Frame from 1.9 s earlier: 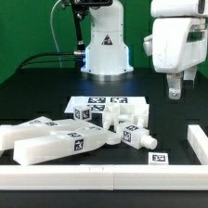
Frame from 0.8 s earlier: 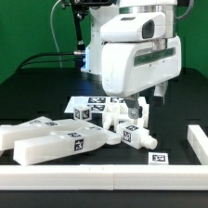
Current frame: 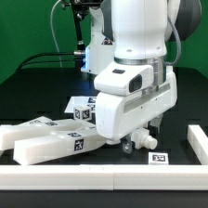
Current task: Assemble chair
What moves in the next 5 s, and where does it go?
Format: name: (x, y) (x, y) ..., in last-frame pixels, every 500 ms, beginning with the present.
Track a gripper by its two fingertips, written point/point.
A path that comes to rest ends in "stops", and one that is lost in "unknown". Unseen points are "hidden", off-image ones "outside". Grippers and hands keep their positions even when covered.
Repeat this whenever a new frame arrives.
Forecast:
white chair leg: (136, 136) (134, 136) (152, 111) (164, 95) (168, 96) (172, 104) (177, 113) (179, 116) stops
gripper: (131, 149)/(151, 136) (136, 146)/(145, 140) (152, 126)/(161, 120) (170, 100)/(178, 96) (179, 107)/(186, 103) (180, 118)/(188, 114) (171, 109)/(189, 99) (168, 103)/(186, 91) (163, 108)/(184, 96) (155, 108)/(184, 96) (140, 140)/(174, 126)

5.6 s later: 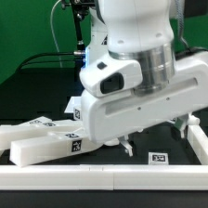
white cube nut: (158, 162) (158, 162) (156, 161) (144, 134) (131, 107) (95, 80) (72, 90) (62, 99) (52, 107) (48, 111) (48, 111)
gripper: (138, 157)/(175, 144) (136, 173)/(173, 160) (146, 170)/(163, 164) (127, 110)/(141, 106) (118, 101)/(132, 98) (83, 84)/(96, 82) (68, 90)/(81, 88) (45, 108)/(56, 106) (42, 112)/(53, 110) (47, 95)/(76, 90) (85, 98)/(115, 94)

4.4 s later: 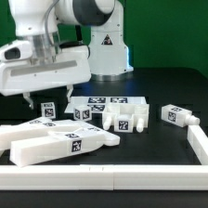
white chair seat: (125, 117) (125, 117) (126, 117) (128, 117) (130, 116) (139, 114) (144, 100) (149, 89) (144, 89) (158, 98) (157, 108)
gripper: (41, 102)/(68, 97) (85, 95)/(115, 92) (83, 99)/(113, 96) (99, 116)/(128, 115) (104, 119)/(123, 118) (117, 116)/(118, 116) (121, 101)/(122, 100) (129, 93)/(131, 93) (134, 97)/(135, 96) (168, 106)/(167, 105) (170, 113)/(169, 113)

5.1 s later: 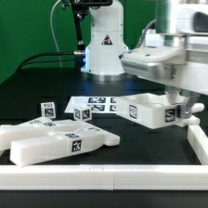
white chair seat: (156, 110) (147, 117) (155, 133) (160, 133) (168, 134) (171, 131) (175, 124) (176, 131) (171, 139) (166, 144) (167, 143)
gripper: (177, 115)/(176, 115) (179, 121)/(177, 121) (185, 134)/(183, 134) (196, 138)/(194, 137) (191, 139)/(190, 138) (190, 138)/(188, 138) (195, 133)/(193, 132) (194, 137)/(193, 137) (190, 145)/(189, 145) stops

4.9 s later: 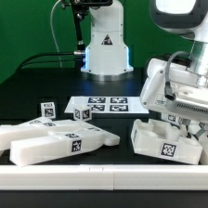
white chair seat: (166, 142) (169, 144) (164, 153) (163, 155) stops
gripper: (190, 145)/(188, 144) (191, 145)/(190, 145) (191, 146)/(166, 139) (193, 134)/(156, 122) (184, 137)/(146, 121) (177, 121)/(150, 104) (175, 117)/(156, 101) (169, 111)/(170, 99) (167, 108)/(178, 100) (162, 105)/(187, 99) (171, 106)/(197, 102)

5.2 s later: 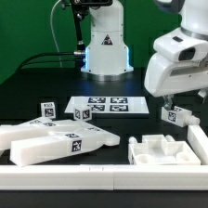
white chair leg: (179, 116) (179, 116) (177, 116) (171, 115) (166, 116) (159, 117) (154, 118) (150, 119) stops
gripper: (172, 110)/(195, 105) (171, 121)/(194, 115) (177, 119)/(186, 115) (170, 120)/(174, 114) (171, 119)/(168, 112) (169, 120)/(162, 113) (159, 118)/(147, 113) (162, 120)/(141, 106) (159, 116)/(146, 100) (151, 113)/(152, 97) (143, 111)/(159, 98)

